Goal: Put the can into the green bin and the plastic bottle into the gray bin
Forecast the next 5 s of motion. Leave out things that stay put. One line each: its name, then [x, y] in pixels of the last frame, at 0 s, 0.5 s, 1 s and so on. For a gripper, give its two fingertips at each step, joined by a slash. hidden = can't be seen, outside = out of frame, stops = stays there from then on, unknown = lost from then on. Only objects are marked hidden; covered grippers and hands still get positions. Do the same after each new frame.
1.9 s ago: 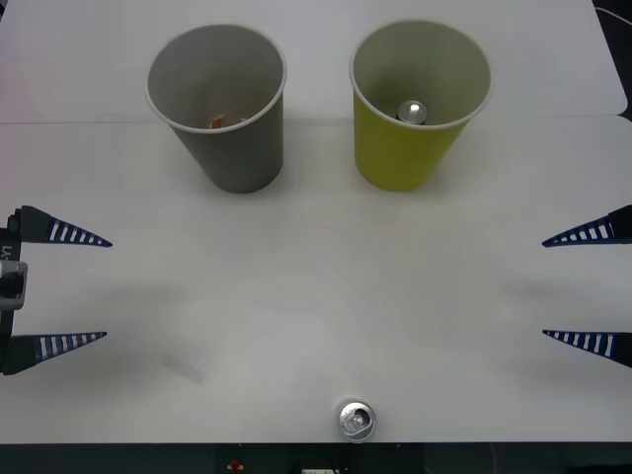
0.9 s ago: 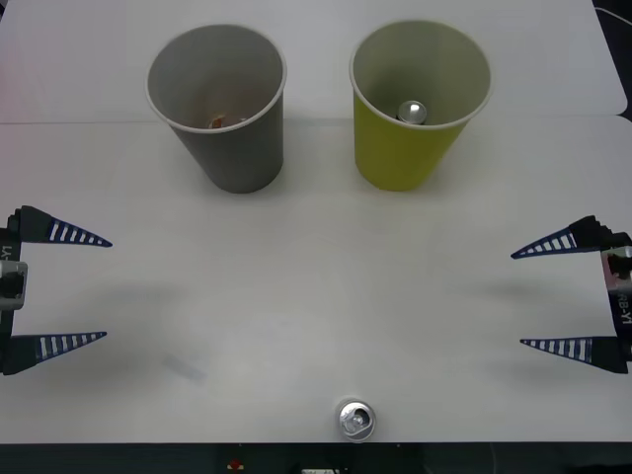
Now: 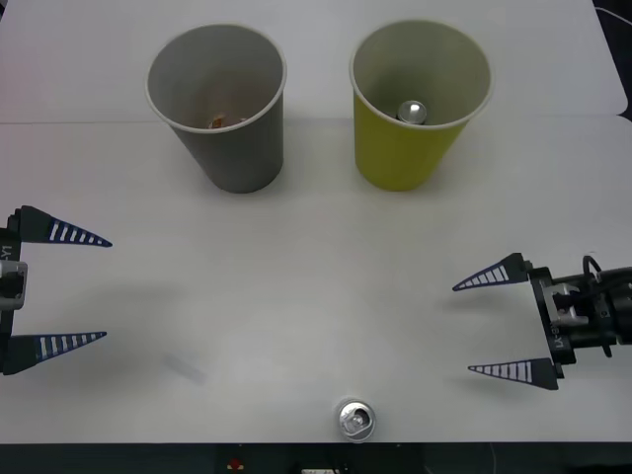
black Pepsi can: [355, 420] [355, 420] [355, 420] [355, 420] [355, 420] [354, 415] [366, 396] [392, 368] [418, 340] [445, 301] [474, 254]
robot's right gripper: [473, 364]/[458, 291] [461, 400]/[436, 327] [432, 427]/[405, 353] [395, 447]/[370, 372] [359, 460]/[337, 385] [342, 440]/[331, 400] [337, 420]/[335, 414] [350, 397]/[349, 391] [394, 357]/[393, 352] [430, 310]/[431, 306] [468, 258]/[469, 255]

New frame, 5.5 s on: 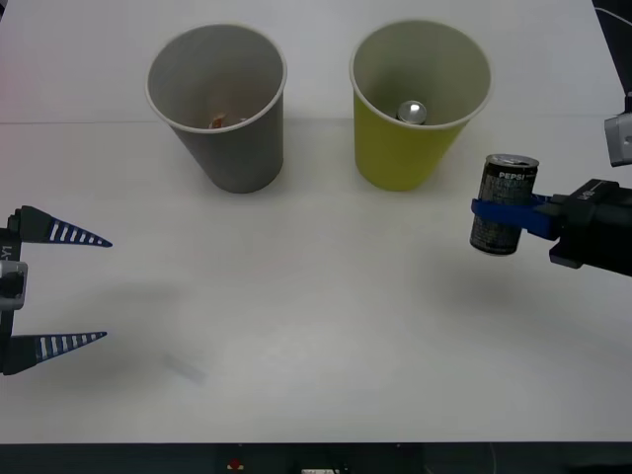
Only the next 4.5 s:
black Pepsi can: [504, 204] [504, 142] [505, 80] [476, 62] [447, 44] [404, 116] [405, 123] stops
dark green can with silver end: [411, 118] [411, 118] [411, 118] [411, 118] [411, 118] [412, 105] stops
robot's right gripper: [476, 199]/[479, 197] [489, 143]/[493, 141] [480, 81]/[485, 78] [448, 42]/[451, 40] [424, 36]/[429, 32] [405, 49]/[447, 11] [425, 62]/[464, 18] [477, 128]/[496, 66] [510, 207]/[515, 135] [540, 287]/[536, 206]

